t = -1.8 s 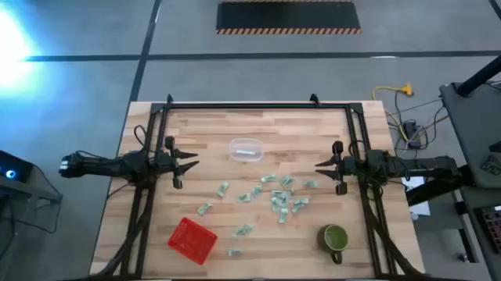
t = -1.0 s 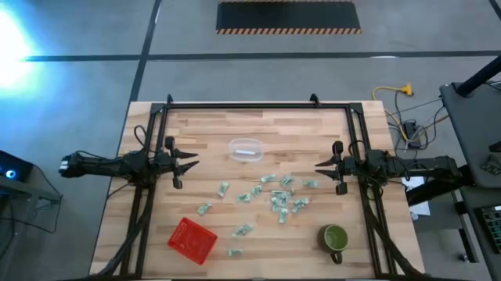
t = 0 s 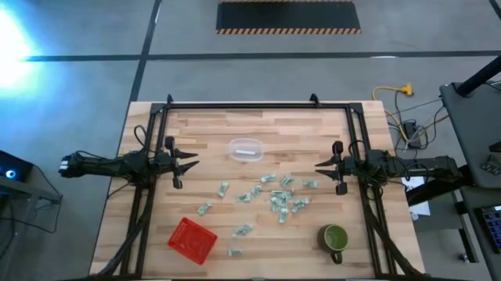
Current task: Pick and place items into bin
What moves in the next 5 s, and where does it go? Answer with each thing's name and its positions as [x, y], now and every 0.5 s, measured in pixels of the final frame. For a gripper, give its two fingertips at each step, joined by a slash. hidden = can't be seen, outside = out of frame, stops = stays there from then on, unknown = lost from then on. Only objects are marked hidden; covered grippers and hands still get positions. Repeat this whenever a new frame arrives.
robot's left gripper: [199, 156]/[200, 162] [199, 156]/[200, 161] [198, 156]/[199, 160] [198, 154]/[199, 159] [207, 167]/[207, 173] [213, 163]/[213, 168] [214, 175]/[215, 180] [207, 185]/[209, 189] [205, 199]/[207, 205] stops

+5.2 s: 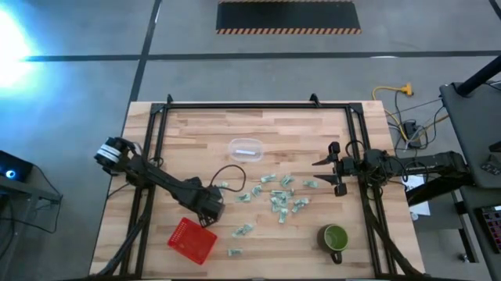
robot's left gripper: [203, 199]/[207, 209] [204, 203]/[205, 206] [208, 201]/[208, 202] [204, 212]/[204, 212] [195, 234]/[195, 234] [193, 233]/[194, 238] [198, 220]/[198, 227] [204, 199]/[204, 206] stops
robot's right gripper: [313, 175]/[312, 166] [313, 175]/[312, 166] [312, 175]/[311, 167] [311, 175]/[310, 166] [310, 174]/[309, 166] [309, 175]/[308, 166] [305, 177]/[304, 170] [293, 179]/[293, 173] [289, 181]/[289, 175] [293, 180]/[292, 176] [292, 177]/[292, 177]

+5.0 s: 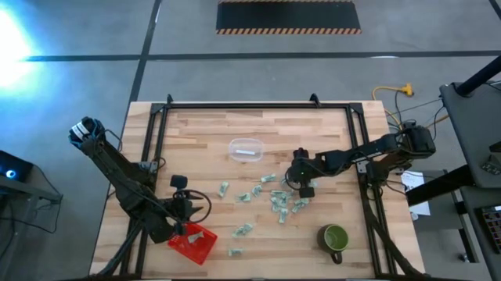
green wrapped candy: [287, 181] [286, 175] hidden hidden hidden [245, 147] stops
robot's left gripper: [203, 199]/[203, 206] [203, 198]/[203, 205] [204, 194]/[205, 200] [204, 190]/[205, 197] [204, 190]/[205, 197] [206, 182]/[208, 189] [218, 180]/[218, 186] stops
robot's right gripper: [292, 177]/[292, 177] [289, 169]/[289, 169] [271, 152]/[271, 152] [256, 143]/[256, 143] [254, 145]/[254, 142] [260, 156]/[259, 148] [279, 168]/[278, 160] [289, 177]/[287, 169] [282, 180]/[280, 173] [282, 179]/[281, 175] [271, 163]/[271, 163]

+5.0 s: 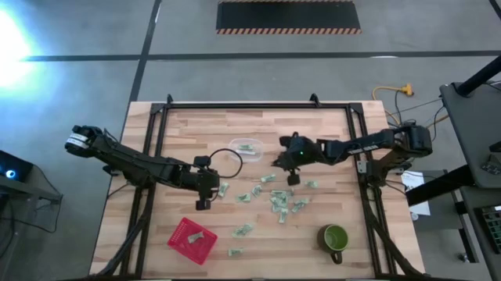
green wrapped candy: [310, 183] [310, 183] [310, 183] [310, 183] hidden hidden hidden hidden [294, 178] [280, 162] [263, 154]
robot's left gripper: [218, 181]/[218, 189] [217, 181]/[218, 189] [217, 182]/[217, 190] [217, 182]/[217, 190] [217, 182]/[217, 190] [218, 182]/[219, 190] [218, 182]/[218, 190] [218, 182]/[218, 190] [218, 181]/[219, 189] [220, 179]/[220, 187] [227, 176]/[227, 184]
robot's right gripper: [271, 163]/[271, 163] [254, 149]/[254, 148] [250, 150]/[250, 145] [282, 170]/[281, 163] [305, 181]/[305, 175] [307, 185]/[307, 179] [307, 186]/[307, 179] [308, 183]/[308, 182] [297, 176]/[297, 176] [273, 157]/[273, 157] [256, 149]/[256, 149]

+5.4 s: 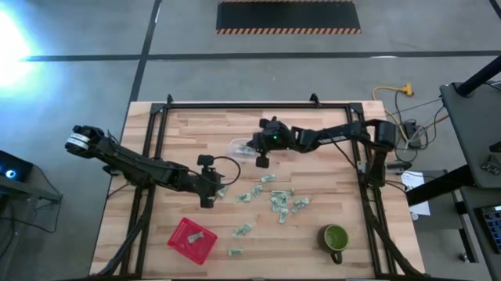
green wrapped candy: [244, 197] [244, 197] [244, 197] [244, 197] [244, 197] [244, 197] hidden hidden hidden hidden [203, 244]
robot's left gripper: [224, 176]/[224, 184] [222, 178]/[222, 186] [218, 180]/[220, 188] [225, 185]/[226, 192] [238, 187]/[237, 194] [240, 192]/[239, 199] [242, 195]/[242, 195] [227, 205]/[227, 205] [207, 229]/[207, 229] [201, 239]/[201, 239] [204, 234]/[203, 241]
robot's right gripper: [247, 144]/[247, 144] [248, 148]/[249, 140] [260, 158]/[260, 148] [281, 163]/[280, 152] [292, 161]/[291, 150] stops

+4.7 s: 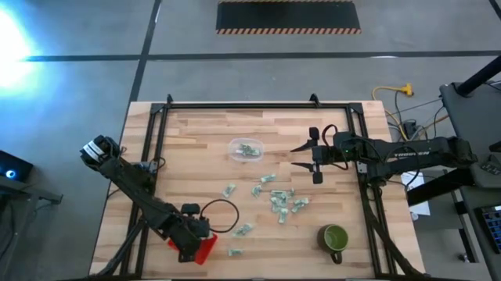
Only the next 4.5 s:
robot's left gripper: [201, 238]/[201, 239] [213, 225]/[211, 233] [237, 219]/[236, 227] [244, 223]/[243, 230] [247, 222]/[246, 229] [247, 225]/[245, 232] [246, 224]/[245, 231] [245, 223]/[244, 229] [244, 222]/[243, 229] [242, 215]/[241, 221]

